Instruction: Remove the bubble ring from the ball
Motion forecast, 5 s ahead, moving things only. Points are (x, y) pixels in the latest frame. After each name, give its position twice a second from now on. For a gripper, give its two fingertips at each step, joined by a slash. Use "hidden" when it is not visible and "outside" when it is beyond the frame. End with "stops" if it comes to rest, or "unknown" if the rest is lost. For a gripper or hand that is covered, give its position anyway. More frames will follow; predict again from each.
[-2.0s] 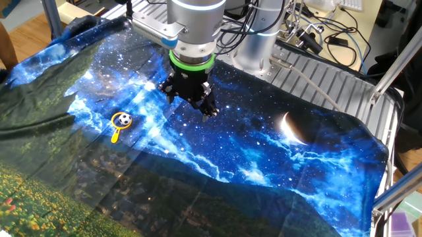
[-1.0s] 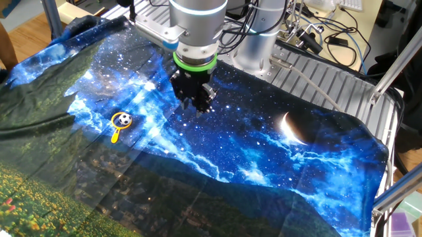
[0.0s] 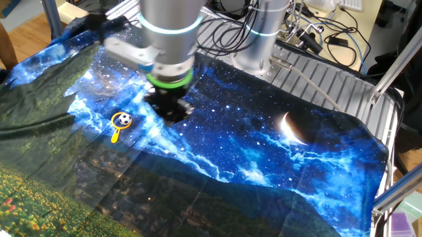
gripper: (168, 124)/(168, 124) (146, 131)/(146, 131) (143, 128)/(143, 128) (142, 130)/(142, 130) (142, 130)/(142, 130) (139, 130)/(139, 130) (129, 134)/(116, 130) (126, 133)/(106, 126) (120, 136)/(101, 129) (120, 138)/(108, 134) (120, 140)/(108, 136)

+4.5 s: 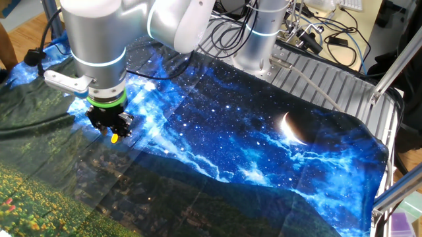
yellow bubble ring: (120, 126) (120, 126) (120, 126) (120, 126) (120, 126) (120, 126) (120, 126) (120, 126) (121, 126) (122, 124) (129, 121)
gripper: (120, 138)/(108, 134) (120, 140)/(108, 136) (121, 140)/(108, 136) (120, 140)/(108, 136) (119, 138)/(107, 134) (120, 137)/(108, 133) (120, 138)/(110, 135) (118, 138)/(112, 136) (118, 138)/(114, 136) (118, 136)/(114, 135) (126, 132)/(122, 130)

